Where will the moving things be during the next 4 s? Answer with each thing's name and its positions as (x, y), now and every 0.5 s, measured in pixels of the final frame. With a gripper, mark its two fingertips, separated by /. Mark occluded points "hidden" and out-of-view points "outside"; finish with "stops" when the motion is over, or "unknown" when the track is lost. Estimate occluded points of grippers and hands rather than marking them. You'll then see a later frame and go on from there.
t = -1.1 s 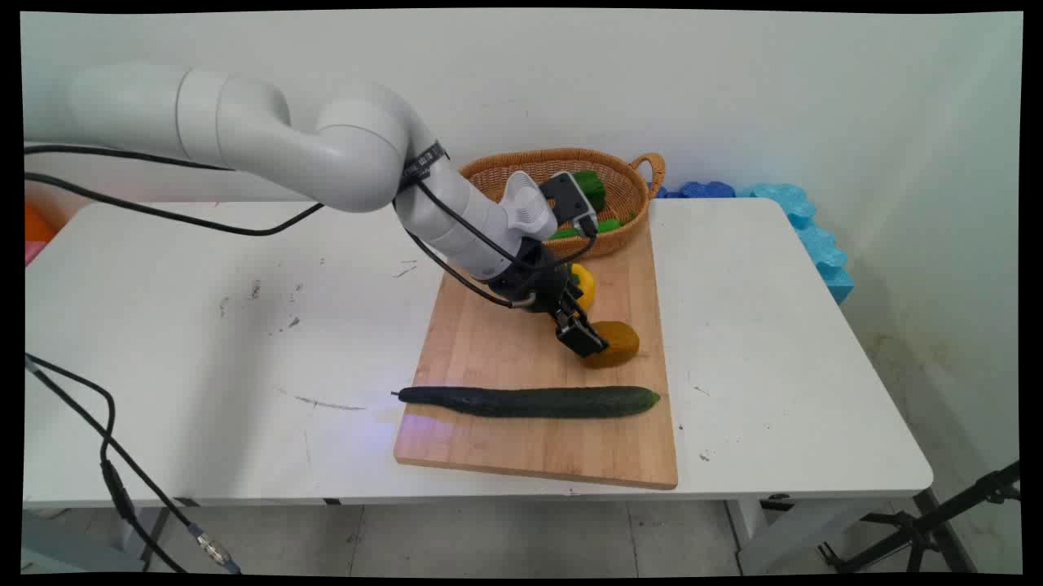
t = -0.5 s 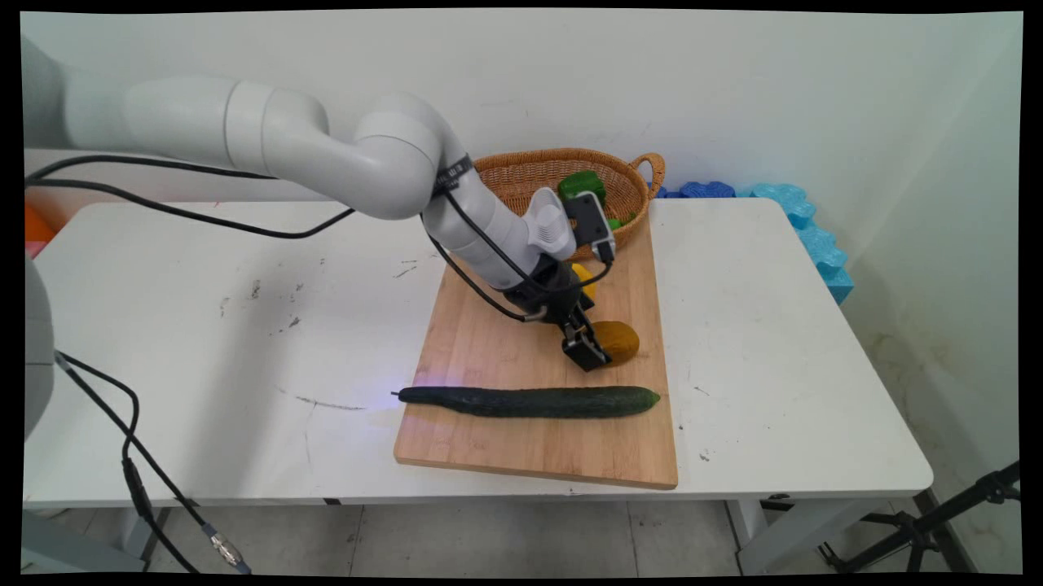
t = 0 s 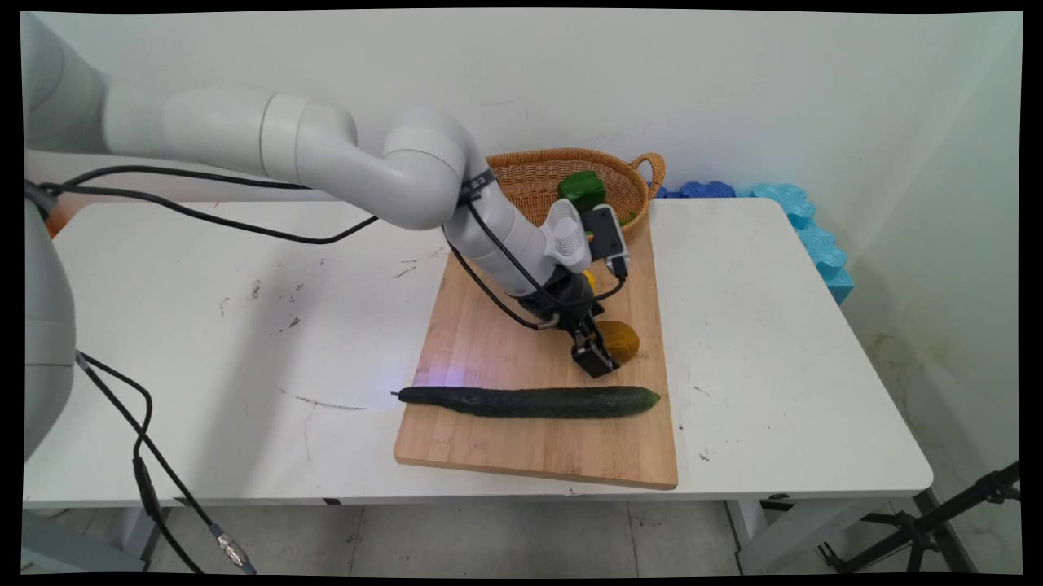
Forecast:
brown kiwi fruit: (610, 343) (613, 343) (615, 335) (622, 305) (613, 250) (590, 199) (560, 179) (537, 182) (532, 197)
black robot gripper: (610, 373)/(610, 329) (608, 361)/(608, 330) (612, 353)/(610, 322) (619, 324)/(616, 293) (609, 267)/(607, 237) (585, 215)/(585, 186) (556, 194)/(555, 167) (535, 198)/(534, 171) (532, 213)/(530, 185)

